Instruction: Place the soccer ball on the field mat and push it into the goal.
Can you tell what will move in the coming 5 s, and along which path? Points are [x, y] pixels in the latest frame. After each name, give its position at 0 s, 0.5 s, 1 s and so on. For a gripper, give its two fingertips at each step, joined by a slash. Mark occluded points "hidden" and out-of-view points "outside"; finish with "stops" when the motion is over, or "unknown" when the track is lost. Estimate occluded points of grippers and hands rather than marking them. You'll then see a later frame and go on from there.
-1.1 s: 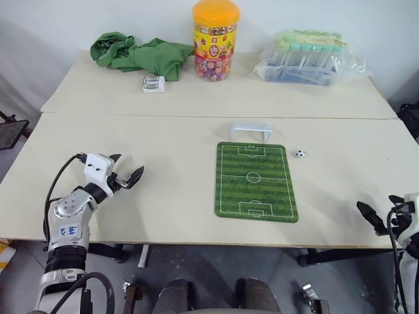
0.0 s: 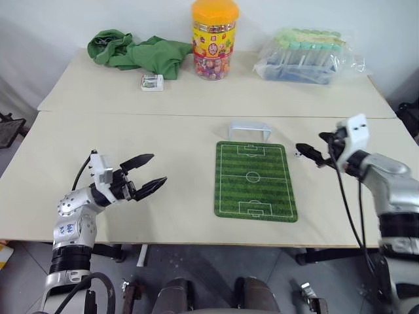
small black-and-white soccer ball: [299, 153] [296, 152] [287, 156] [251, 182] [248, 203] [252, 206] [253, 210] [253, 205] [251, 184] [249, 152] [247, 128]
left gripper: [155, 155]/[167, 177] [156, 175]/[165, 202] [158, 181]/[164, 211] [155, 184]/[159, 215] [154, 189]/[159, 220] [155, 188]/[160, 218] [156, 185]/[162, 215] [159, 185]/[164, 216] [158, 185]/[162, 216] [154, 178]/[159, 208] [143, 164]/[152, 191]
right gripper: [296, 145]/[319, 134] [286, 152]/[307, 143] [278, 158]/[287, 152] [244, 187]/[246, 177] [242, 209]/[242, 198] [245, 212]/[245, 199] [244, 216]/[244, 197] [245, 215]/[245, 198] [250, 189]/[250, 184] [263, 148]/[265, 144] [301, 168]/[307, 153]

